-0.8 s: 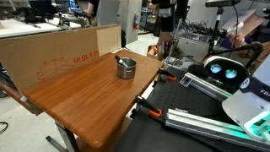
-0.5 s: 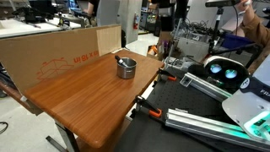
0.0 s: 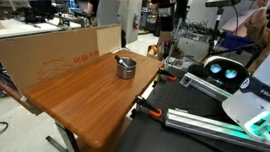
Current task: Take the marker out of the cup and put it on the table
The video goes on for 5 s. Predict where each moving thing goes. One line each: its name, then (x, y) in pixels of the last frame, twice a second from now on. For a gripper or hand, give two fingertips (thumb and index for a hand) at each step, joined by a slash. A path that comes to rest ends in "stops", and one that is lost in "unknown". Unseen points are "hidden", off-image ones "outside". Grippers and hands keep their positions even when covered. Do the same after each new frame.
black and white marker: (124, 65) (124, 65) (124, 65) (124, 65) (124, 65) (124, 65) (124, 65) (124, 65) (124, 65) (121, 63) (118, 61)
human hand: outside (251, 1)/(246, 3) (235, 16)/(237, 19) (226, 28)/(231, 33) (221, 36)/(228, 41) (219, 40)/(226, 44) (218, 42)/(225, 46) (217, 43)/(224, 47) (217, 43)/(224, 47) (220, 37)/(227, 41) (223, 31)/(230, 34)
gripper: (181, 17)/(169, 29) (174, 25)/(164, 39) (153, 26)/(146, 36) (138, 37)/(134, 45) (126, 48)/(122, 54) (127, 54)/(123, 58) (125, 57)/(120, 61) (120, 58)/(116, 62) (118, 59)/(116, 61) (116, 58)/(115, 59) (108, 50)/(106, 51)

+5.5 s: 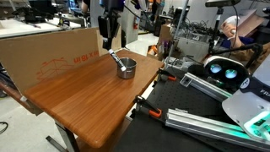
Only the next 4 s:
black and white marker: (116, 58) (115, 61) (113, 66) (107, 74) (104, 79) (104, 81) (105, 82) stops
human hand: (226, 25)/(233, 28) (217, 37)/(223, 40) outside outside outside outside outside outside outside
gripper: (108, 48)/(107, 48) (109, 49)/(107, 49) (107, 57)/(104, 57) (100, 67)/(98, 66) (97, 74)/(94, 75) (101, 77)/(94, 79) (103, 69)/(88, 74) (98, 55)/(81, 59) (101, 47)/(84, 51)

